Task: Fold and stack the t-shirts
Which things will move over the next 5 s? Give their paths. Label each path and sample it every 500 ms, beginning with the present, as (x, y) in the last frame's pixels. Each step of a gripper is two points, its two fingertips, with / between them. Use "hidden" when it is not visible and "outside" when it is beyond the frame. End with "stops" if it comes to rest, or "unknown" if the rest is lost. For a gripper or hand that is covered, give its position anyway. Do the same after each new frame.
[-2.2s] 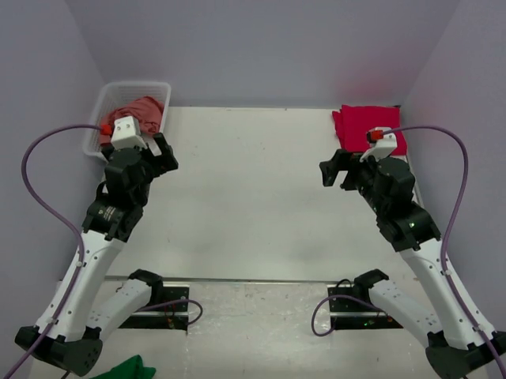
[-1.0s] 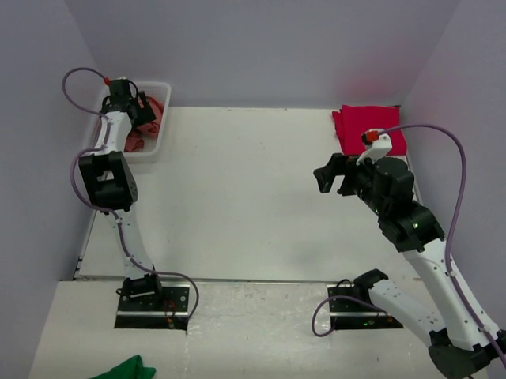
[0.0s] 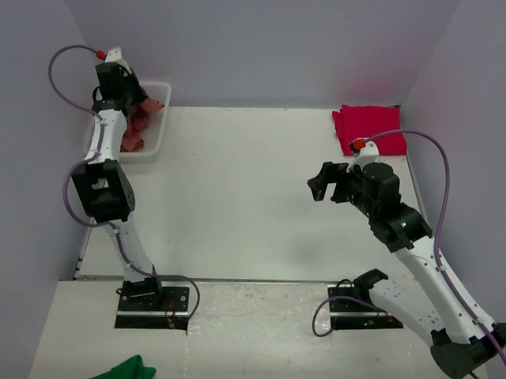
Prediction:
salmon pink t-shirt: (133, 118) (194, 100) (230, 209) (232, 211) (233, 188) (233, 189) (233, 189) (244, 170) (253, 140) (241, 132) (247, 160)
robot's left gripper: (145, 91)/(145, 91) (166, 6)/(166, 6) (210, 92)/(210, 92) (232, 117)/(232, 117) (216, 104)/(216, 104) (216, 111)/(216, 111) (214, 111)/(214, 111) (210, 110)/(210, 110) (185, 66)/(185, 66) (121, 59)/(121, 59) (119, 97)/(119, 97)
robot's right gripper: (309, 180)/(337, 177) (308, 179)/(335, 178) (300, 184)/(327, 182) (261, 236)/(282, 228) (261, 262)/(279, 254) (239, 241)/(256, 234) (247, 246)/(263, 240) (271, 229)/(271, 229) (354, 160)/(354, 160) (403, 152)/(403, 152) (413, 157)/(413, 157)

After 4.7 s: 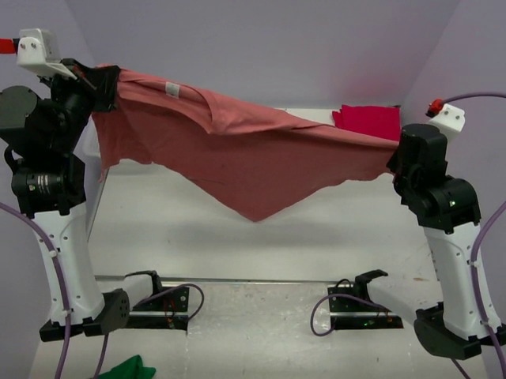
salmon pink t-shirt: (239, 141) (253, 174) (303, 168) (293, 175) (282, 182) (278, 180) stops
robot's left gripper: (114, 65)/(114, 65) (134, 117)/(134, 117) (168, 136)/(168, 136) (177, 150)/(177, 150) (196, 164)/(196, 164) (189, 146)/(206, 138) (178, 154)/(200, 146) (166, 198)/(184, 190) (165, 208)/(182, 201) (166, 215)/(182, 208) (171, 207)/(173, 206)
robot's right gripper: (408, 152)/(408, 152) (412, 158)/(412, 158) (446, 144)/(446, 144) (465, 137)/(465, 137) (363, 115)/(363, 115) (340, 102)/(366, 103) (326, 149)/(357, 154) (327, 169)/(355, 174) (325, 173)/(354, 178) (328, 172)/(357, 177) (329, 173)/(359, 179)

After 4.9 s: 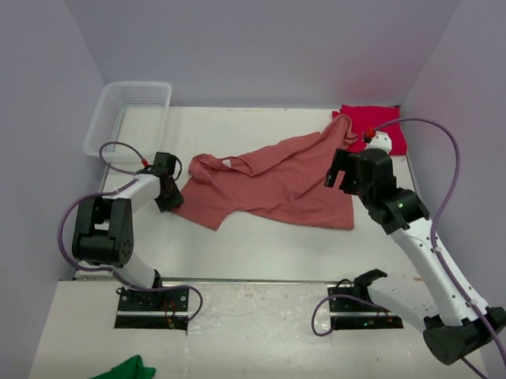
salmon pink t-shirt: (277, 180) (274, 179) (273, 179) (273, 179) (273, 179) (273, 179) (271, 176) (254, 164) (244, 164) (253, 185) (256, 174)
robot's left gripper: (170, 210)/(177, 206) (172, 208)/(172, 208) (169, 204)/(169, 204) (170, 203)/(170, 203) (169, 202)/(169, 202) (171, 202)/(171, 202) (167, 199)/(167, 199) (149, 149)/(149, 149) (113, 98)/(113, 98) (37, 82)/(37, 82) (118, 21)/(118, 21)
robot's right gripper: (329, 172)/(359, 177) (318, 203)/(344, 210) (329, 218)/(349, 228) (331, 222)/(347, 232) (331, 225)/(344, 233) (337, 222)/(341, 225) (344, 212)/(344, 212) (362, 167)/(362, 167) (406, 114)/(406, 114) (504, 114)/(504, 114) (433, 76)/(433, 76)

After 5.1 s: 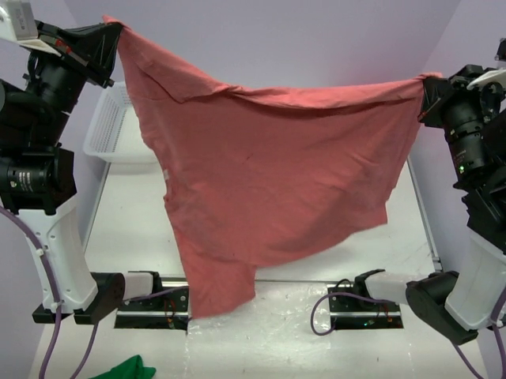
salmon pink t-shirt: (256, 167) (234, 142) (245, 188) (260, 182) (267, 108) (242, 163) (252, 187) (262, 174) (251, 107) (225, 164) (265, 207)
robot's left gripper: (115, 21)/(115, 21) (42, 73)/(42, 73) (105, 35)/(105, 35) (184, 65)/(184, 65) (172, 45)/(172, 45) (69, 81)/(69, 81) (166, 35)/(166, 35) (194, 104)/(194, 104) (154, 46)/(154, 46) (77, 29)/(77, 29) (213, 89)/(213, 89)
robot's right gripper: (433, 76)/(433, 76) (466, 111)/(466, 111) (424, 105)/(424, 105) (352, 98)/(352, 98) (361, 84)/(361, 84) (469, 97)/(469, 97) (393, 67)/(393, 67) (341, 109)/(341, 109) (349, 61)/(349, 61) (374, 72)/(374, 72) (355, 99)/(355, 99)

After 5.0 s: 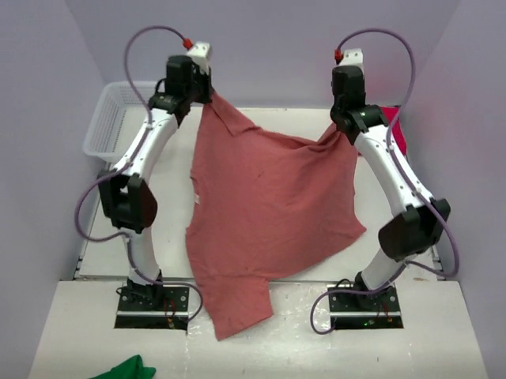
salmon pink t-shirt: (267, 209) (278, 210) (287, 211) (289, 214) (291, 218) stops
robot's left gripper: (213, 89)/(213, 89) (217, 124)/(217, 124) (226, 120)/(226, 120) (233, 135)/(233, 135) (244, 156)/(244, 156) (245, 168)/(245, 168) (235, 174)/(235, 174) (238, 197)/(238, 197) (227, 210)/(244, 211) (210, 185)/(233, 182) (207, 172)/(207, 172)
robot's right gripper: (354, 99)/(354, 99) (339, 143)/(339, 143) (357, 123)/(357, 123) (358, 131)/(358, 131) (362, 136)/(362, 136) (363, 139)/(363, 139) (363, 150)/(363, 150) (364, 148)/(364, 148) (364, 149)/(364, 149) (356, 150)/(366, 152) (331, 144)/(349, 149)

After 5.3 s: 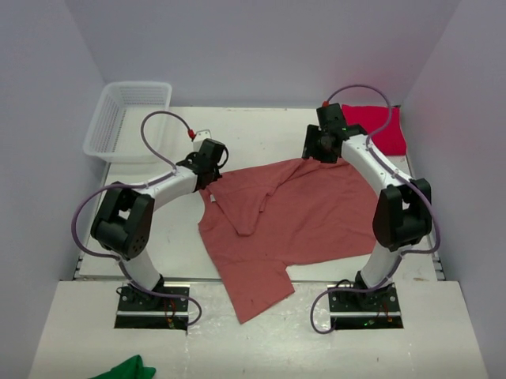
robot's left gripper: (209, 174)/(209, 174) (213, 170)/(213, 170) (216, 178)/(216, 178) (210, 176)/(210, 176) (208, 175)/(208, 175) (207, 170)/(207, 170) (207, 170)/(207, 170) (207, 171)/(207, 171) (211, 175)/(227, 174) (216, 207)/(228, 206) (231, 220)/(242, 219)
robot's right gripper: (306, 157)/(322, 160) (348, 153)/(364, 159) (354, 158)/(366, 163) (361, 155)/(368, 159) (365, 156)/(365, 156) (368, 158)/(368, 158) (376, 166)/(376, 166) (376, 177)/(377, 177) (373, 177)/(374, 177) (370, 175)/(370, 175) (369, 175)/(369, 175)

